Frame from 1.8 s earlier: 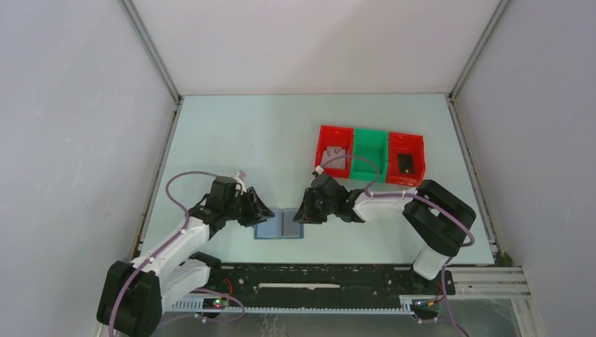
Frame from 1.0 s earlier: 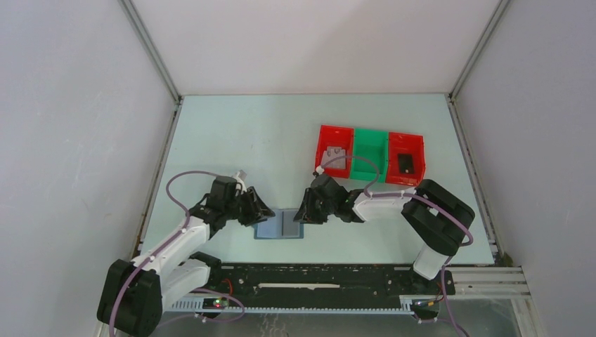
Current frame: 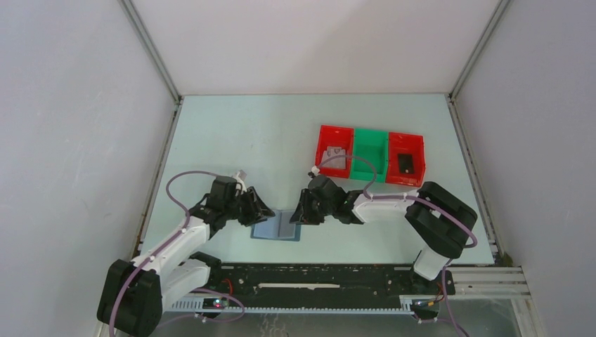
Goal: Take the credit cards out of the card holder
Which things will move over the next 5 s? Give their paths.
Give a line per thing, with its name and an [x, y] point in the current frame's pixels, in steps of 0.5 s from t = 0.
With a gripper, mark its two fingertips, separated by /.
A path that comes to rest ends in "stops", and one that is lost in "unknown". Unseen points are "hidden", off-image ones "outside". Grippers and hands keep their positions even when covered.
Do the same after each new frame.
robot's right gripper: [291, 221]/[296, 222] [289, 219]/[293, 220] [288, 218]/[292, 218] [280, 215]/[283, 216] [286, 217]/[291, 218] [292, 222]/[297, 223] [292, 222]/[298, 223] [293, 222]/[297, 223] [291, 221]/[294, 221] [285, 219]/[288, 220] [276, 221]/[278, 221]

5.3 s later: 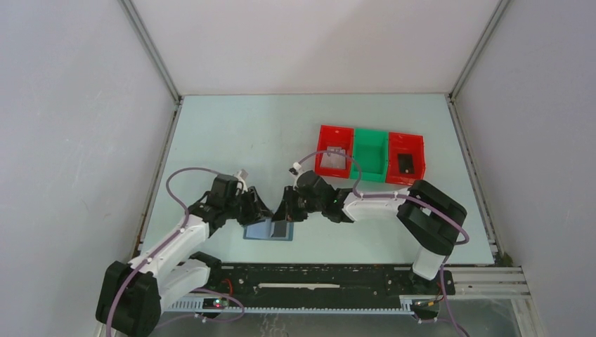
robot's left gripper: [265, 218]/[273, 215] [256, 212]/[263, 209] [254, 207]/[261, 203] [256, 207]/[263, 203] [256, 207]/[263, 203] [251, 205]/[259, 201] [247, 200]/[255, 196] [256, 202]/[264, 198] [271, 212]/[277, 208] [269, 218]/[276, 214] [268, 220]/[273, 216]
robot's right gripper: [273, 220]/[275, 220] [268, 221]/[272, 222] [279, 223]/[283, 224] [284, 224]/[288, 224] [280, 223]/[287, 224] [263, 218]/[270, 219] [250, 220]/[257, 220] [270, 218]/[275, 218] [283, 225]/[287, 225] stops

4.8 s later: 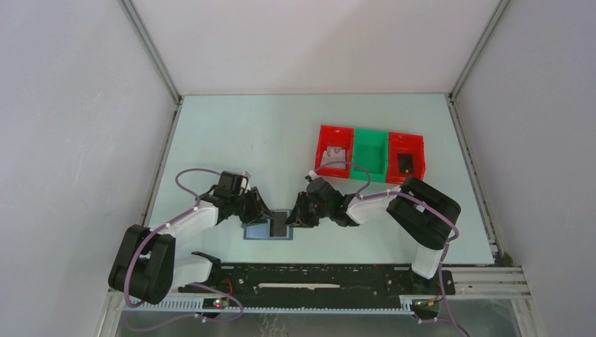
black credit card: [278, 224] [277, 223] [277, 223] [276, 223] [276, 223] [275, 223] [272, 223] [264, 222] [263, 205] [272, 202] [275, 199]
robot's left gripper: [267, 220]/[273, 216] [269, 221]/[273, 218] [268, 222]/[273, 219] [268, 222]/[272, 219] [268, 222]/[272, 219] [268, 221]/[272, 219] [267, 220]/[267, 220] [258, 218]/[258, 218] [258, 200]/[258, 200] [267, 197]/[267, 197] [270, 193]/[270, 193]
robot's right gripper: [286, 222]/[290, 223] [285, 221]/[289, 222] [283, 221]/[287, 222] [284, 221]/[288, 222] [283, 223]/[286, 224] [280, 223]/[284, 224] [280, 223]/[283, 224] [279, 222]/[282, 223] [278, 210]/[286, 213] [276, 204]/[281, 208] [279, 201]/[279, 201]

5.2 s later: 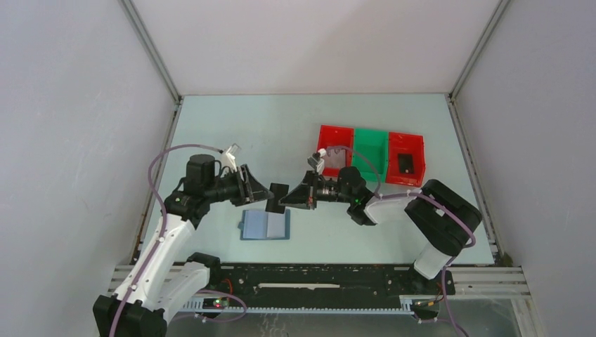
blue card holder: [265, 224] [265, 224] [265, 224] [265, 224] [265, 224] [265, 224] [265, 224] [265, 224] [265, 224] [270, 223] [281, 220]
black credit card: [277, 198] [351, 176] [405, 161] stops
robot's left gripper: [266, 196]/[273, 194] [244, 187]/[256, 185] [241, 188]/[253, 185] [243, 191]/[254, 188] [247, 193]/[258, 190] [251, 208]/[261, 203] [240, 208]/[251, 202] [240, 207]/[251, 201] [240, 211]/[251, 205] stops
robot's right gripper: [280, 200]/[280, 200] [357, 147]/[357, 147] [415, 154]/[415, 154] [410, 160]/[410, 160] [401, 138]/[412, 139] [314, 183]/[322, 183] [280, 223]/[286, 225] [279, 226]/[285, 227] [281, 224]/[288, 226] [273, 223]/[273, 223] [291, 219]/[291, 219]

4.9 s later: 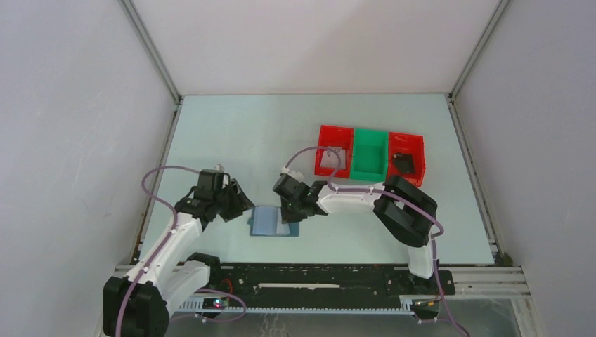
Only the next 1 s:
blue card holder: [275, 221] [297, 219] [297, 219]
robot's left gripper: [242, 212]/[253, 205] [244, 209]/[254, 203] [234, 179]/[246, 175]
robot's right gripper: [285, 221]/[285, 221] [308, 217]/[317, 214] [344, 167]/[360, 168]

